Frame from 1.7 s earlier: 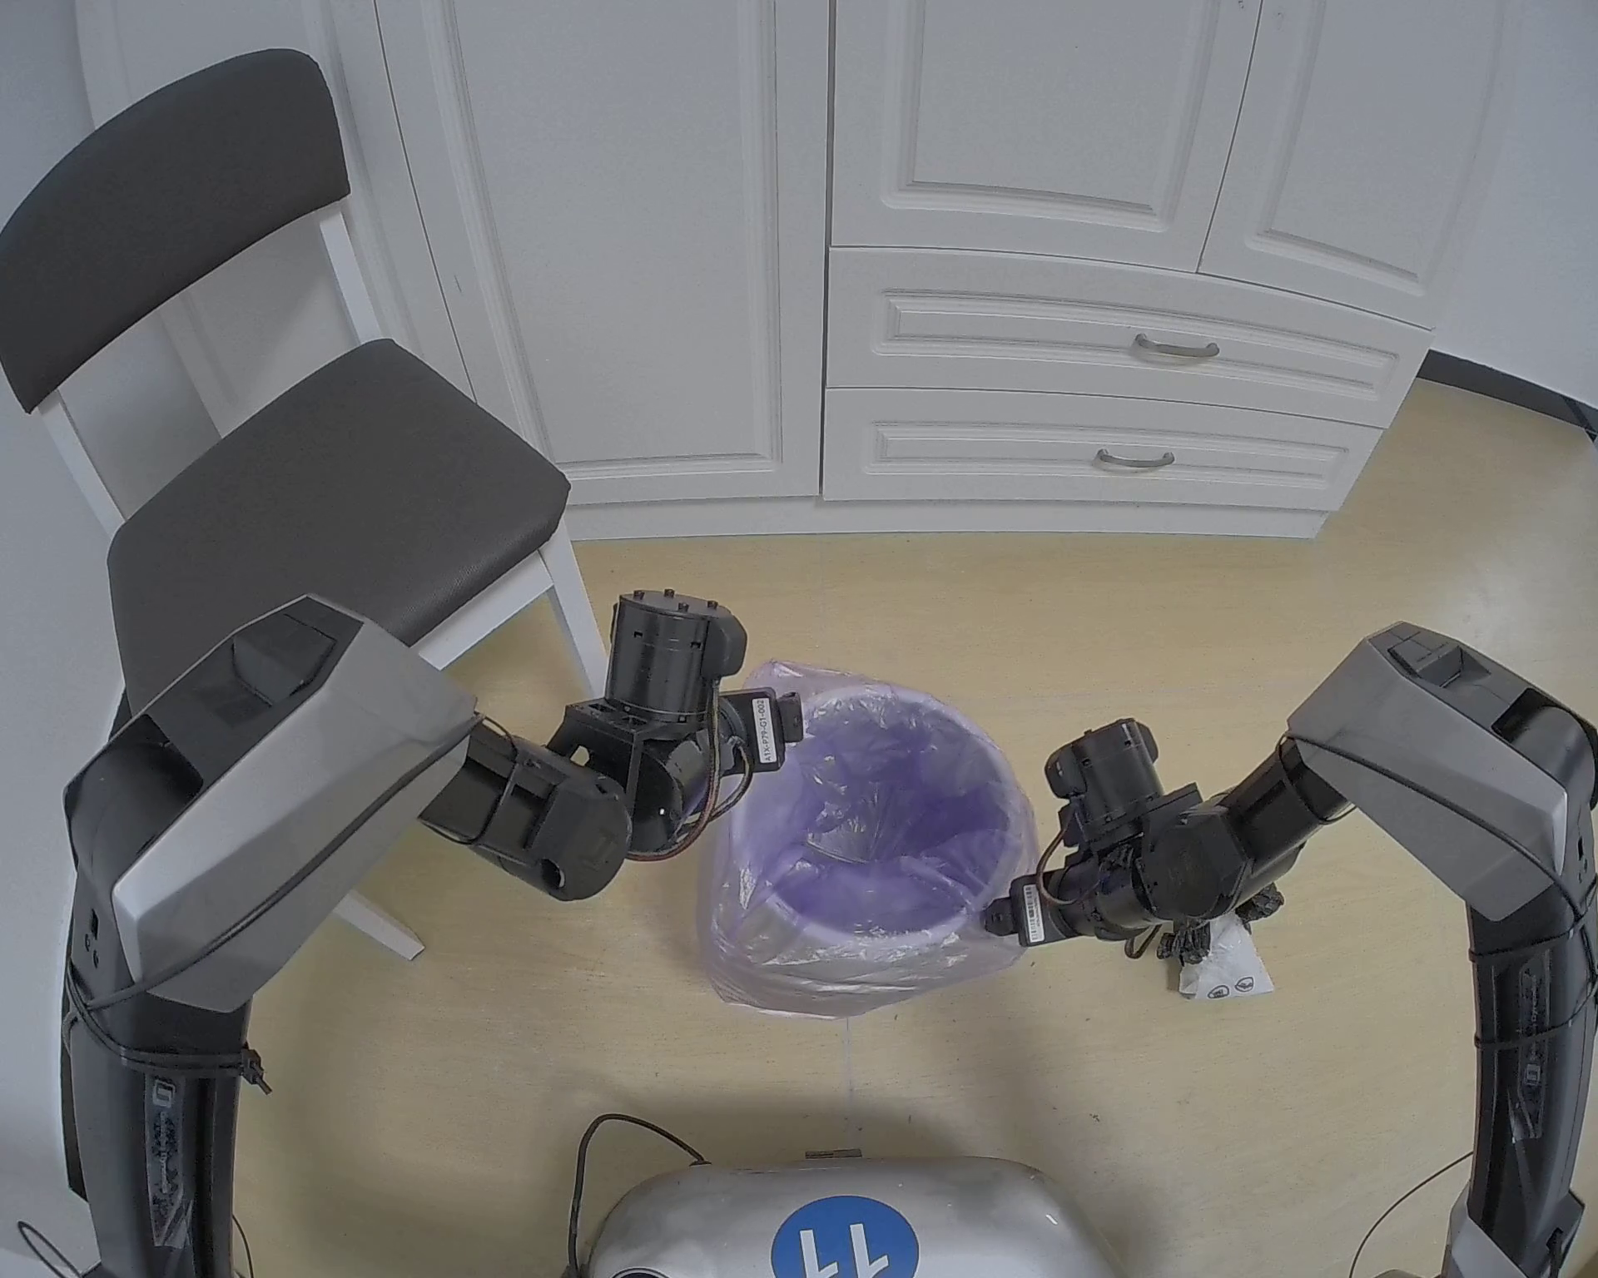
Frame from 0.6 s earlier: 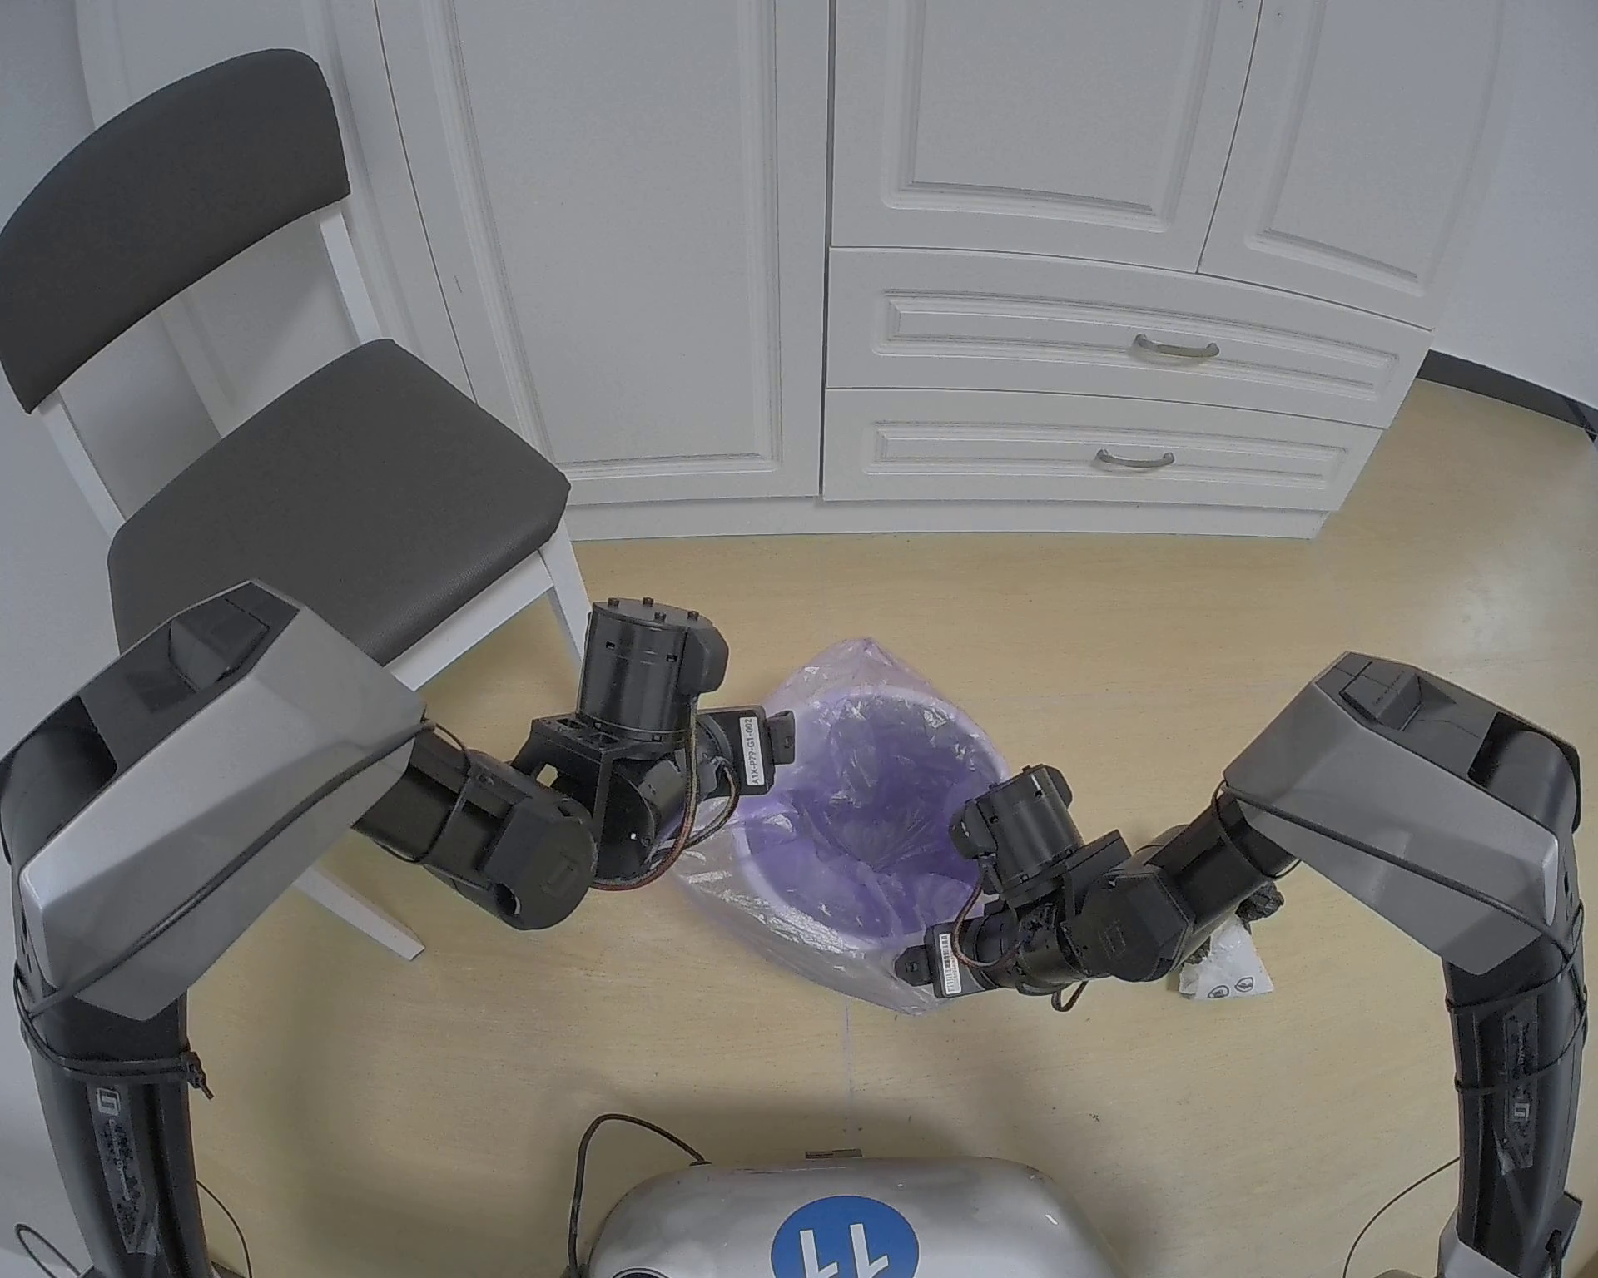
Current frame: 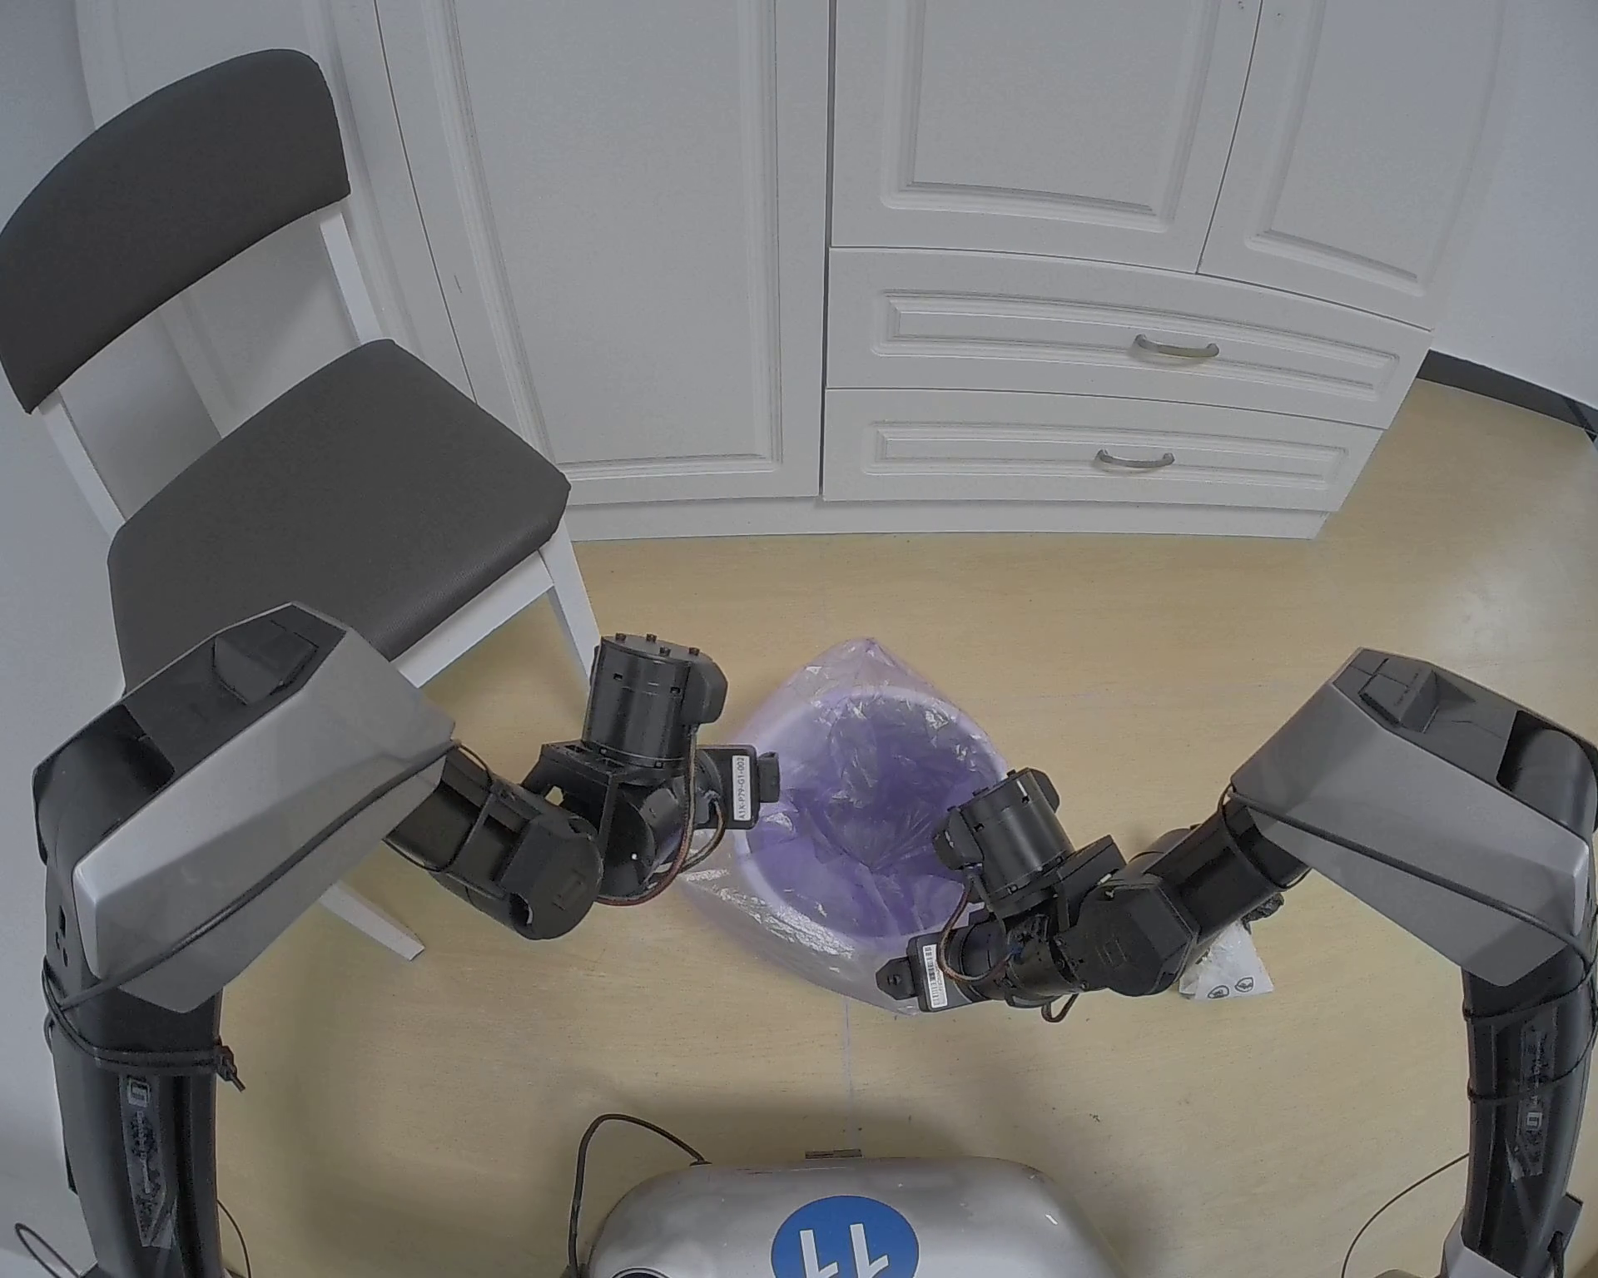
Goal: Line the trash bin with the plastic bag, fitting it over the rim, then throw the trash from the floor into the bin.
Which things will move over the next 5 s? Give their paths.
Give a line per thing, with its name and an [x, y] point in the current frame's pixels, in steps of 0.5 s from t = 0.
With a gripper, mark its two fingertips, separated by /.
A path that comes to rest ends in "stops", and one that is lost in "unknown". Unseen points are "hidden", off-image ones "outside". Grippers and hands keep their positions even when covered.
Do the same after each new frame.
robot's left gripper: [644, 765]/[768, 767] [593, 792]/[708, 797] [591, 803]/[698, 796] [604, 830]/[706, 820] [594, 851]/[695, 844] [557, 822]/[664, 821] [548, 758]/[665, 755] [557, 725]/[684, 723] [628, 788]/[756, 797] [677, 815]/[798, 794] [680, 879]/[792, 852]
robot's right gripper: [887, 980]/[1003, 955] [920, 922]/[1037, 903] [983, 812]/[1092, 815] [1011, 786]/[1112, 802] [1028, 779]/[1126, 797] [1032, 783]/[1131, 800] [1039, 774]/[1139, 791] [1145, 775]/[1238, 775] [1160, 798]/[1251, 795] stops

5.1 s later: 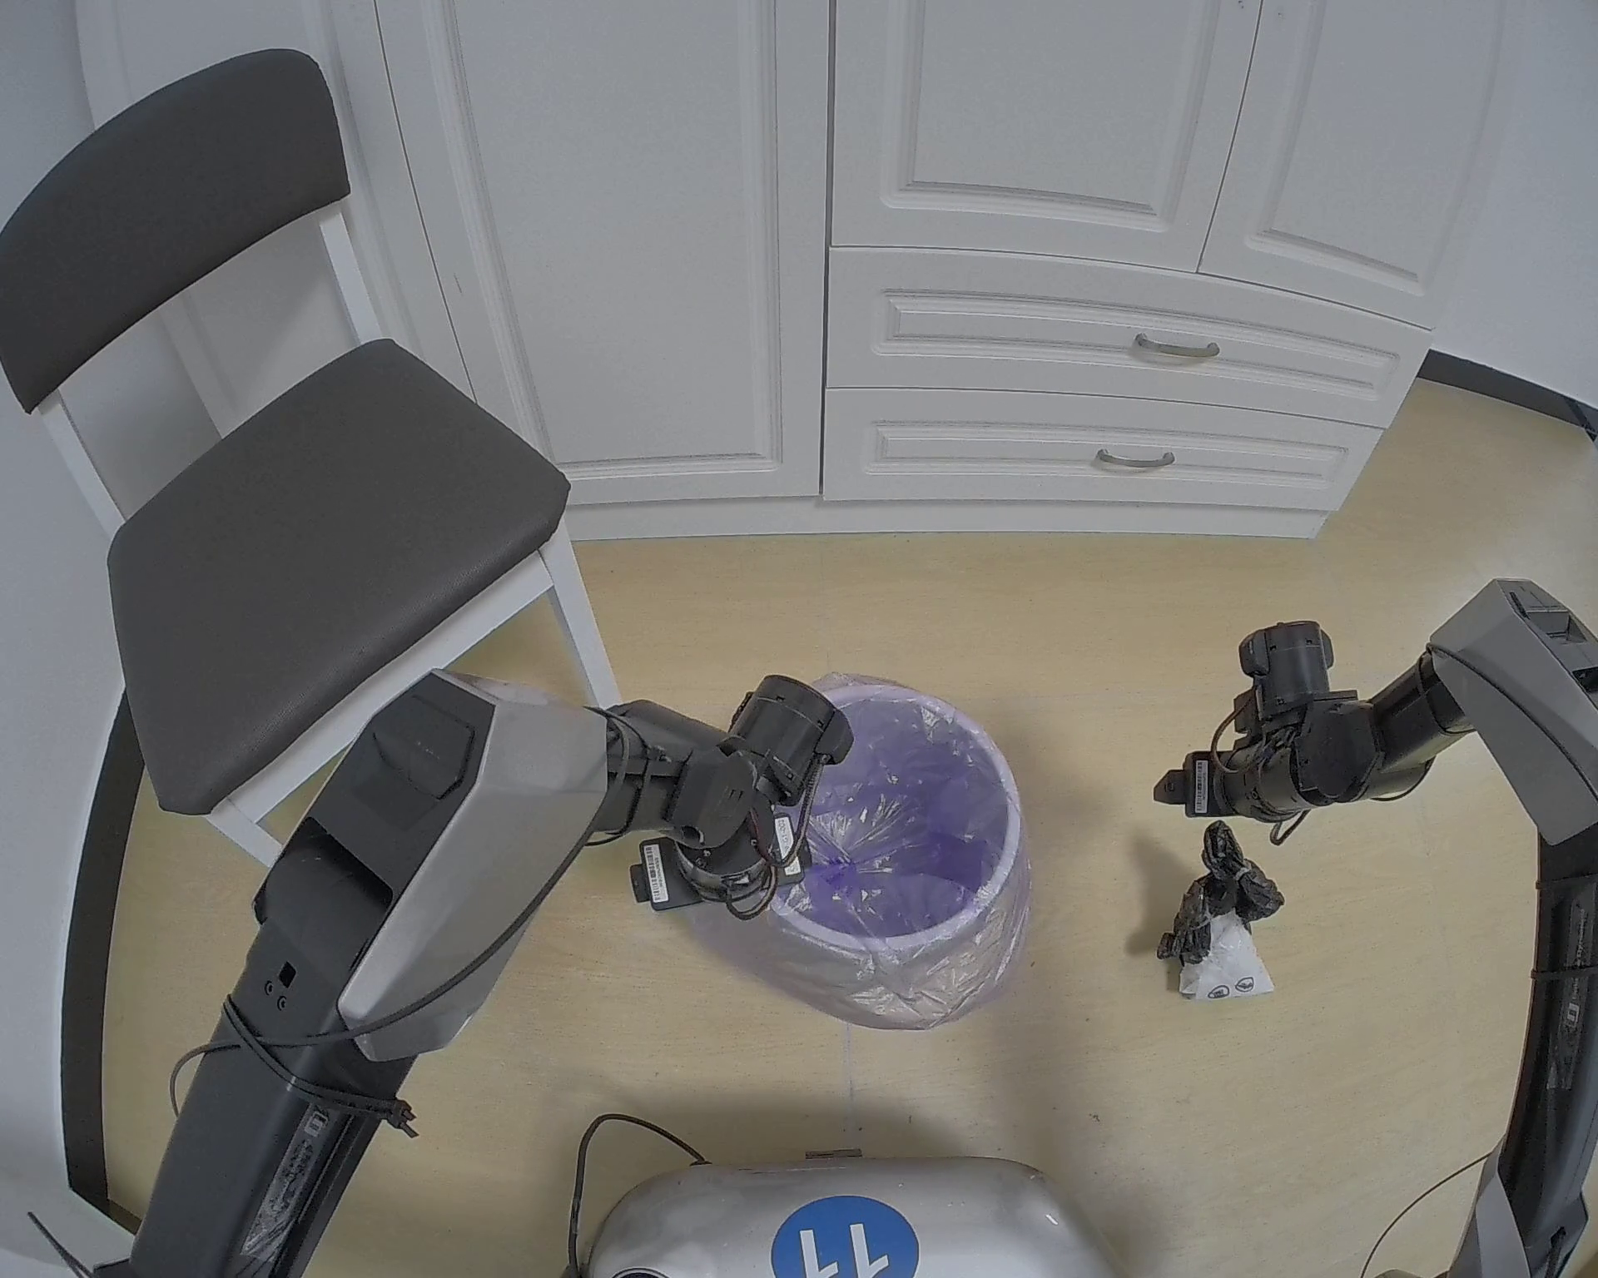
crumpled black and white trash: [1221, 919] [1221, 919] [1221, 919] [1221, 919] [1221, 919] [1216, 925] [1208, 932] [1195, 928] [1177, 882] [1187, 781] [1123, 667]
robot's left gripper: [664, 896]/[778, 874] [663, 903]/[785, 889] [663, 914]/[787, 904] [673, 923]/[798, 922] [673, 864]/[795, 846] [658, 805]/[789, 780] [649, 754]/[789, 722] [628, 744]/[775, 719] [545, 762]/[703, 743] [417, 688]/[577, 683] [247, 602]/[386, 586]
robot's right gripper: [1163, 795]/[1253, 793] [1169, 806]/[1259, 802] [1174, 818]/[1262, 815] [1182, 833]/[1268, 827] [1192, 848]/[1274, 844] [1181, 887]/[1260, 890] [1211, 906]/[1218, 906] [1216, 904]/[1221, 905] [1214, 841]/[1218, 843] [1224, 767]/[1228, 770] [1185, 632]/[1190, 634]

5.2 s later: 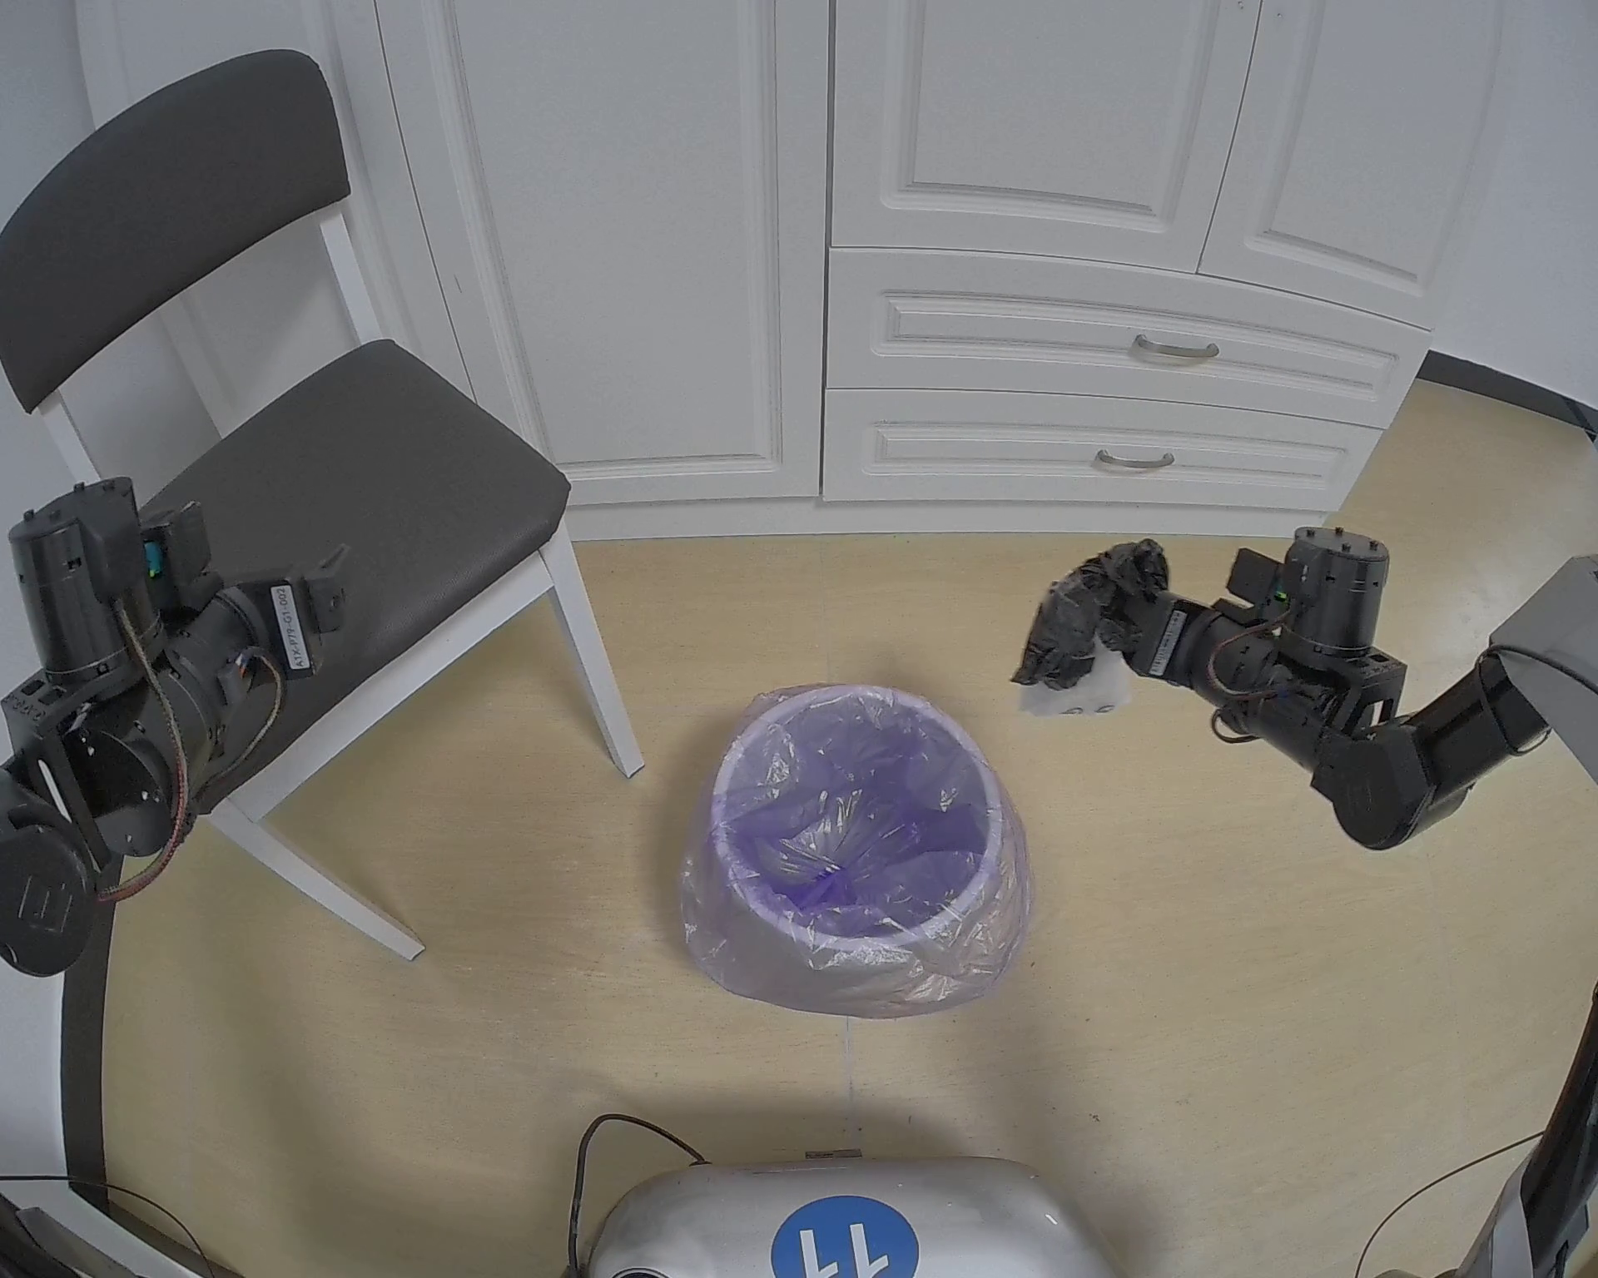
crumpled black and white trash: [1086, 626] [931, 693] [860, 803] [833, 832] [836, 820] [851, 809] [846, 821] stops
robot's left gripper: [207, 587]/[342, 564] [117, 564]/[244, 535] [107, 567]/[233, 536] [106, 569]/[232, 539] [110, 571]/[236, 543] [118, 577]/[245, 551] [125, 584]/[252, 560] [161, 591]/[292, 571] [197, 624]/[337, 619] [69, 680]/[196, 691] outside
robot's right gripper: [1128, 606]/[1133, 608] [949, 667]/[955, 668] [900, 762]/[907, 762] [858, 860]/[865, 859] [880, 806]/[886, 807] [858, 804]/[934, 816] [852, 782]/[943, 797] [894, 787]/[998, 778] [1072, 786]/[1181, 762] [1302, 687]/[1404, 685] [1571, 713]/outside

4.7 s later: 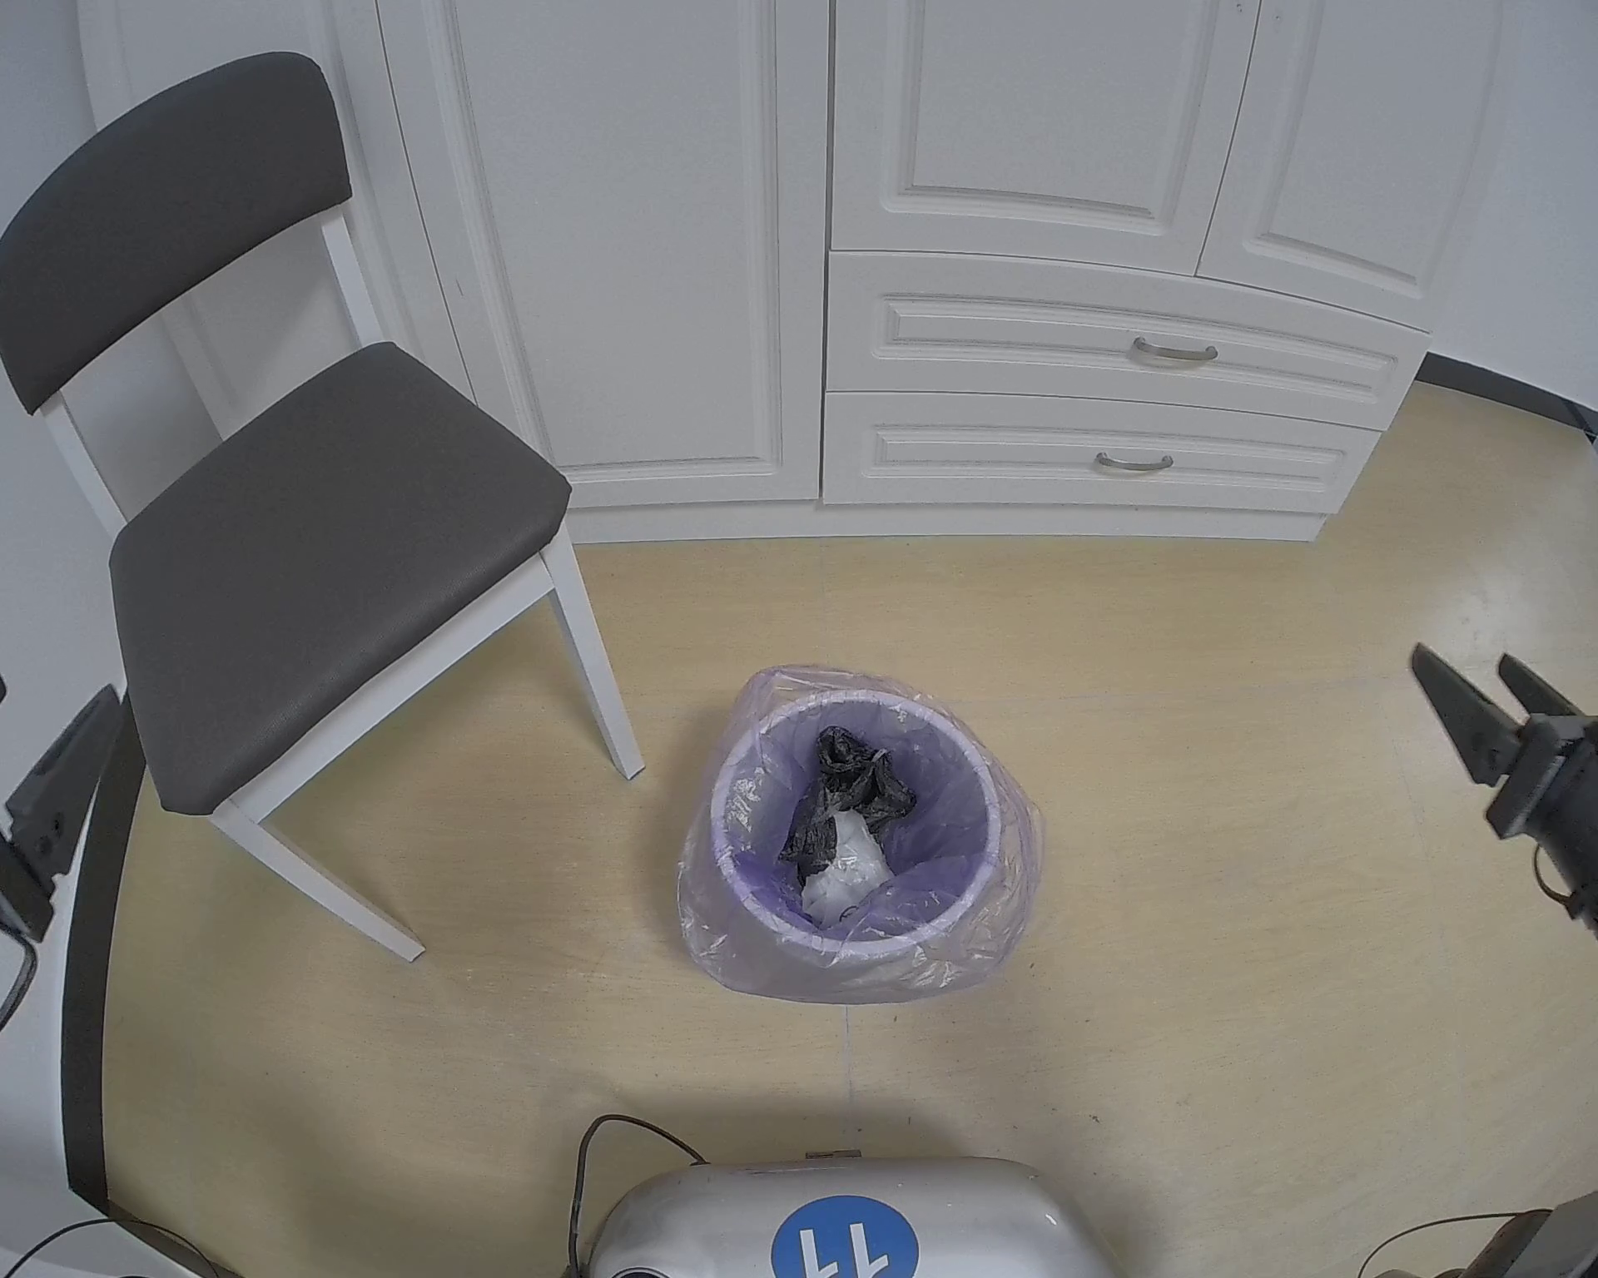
robot's left gripper: [4, 692]/[113, 705] outside outside outside outside/[78, 1051] [31, 1054]/[144, 1099] [37, 1056]/[149, 1103] [79, 1081]/[197, 1144] [69, 1073]/[189, 1136] stops
robot's right gripper: [1425, 654]/[1506, 663] outside outside outside [1581, 996]/outside [1527, 1046]/outside [1519, 1054]/[1596, 1011] [1496, 1078]/[1581, 1026] stops

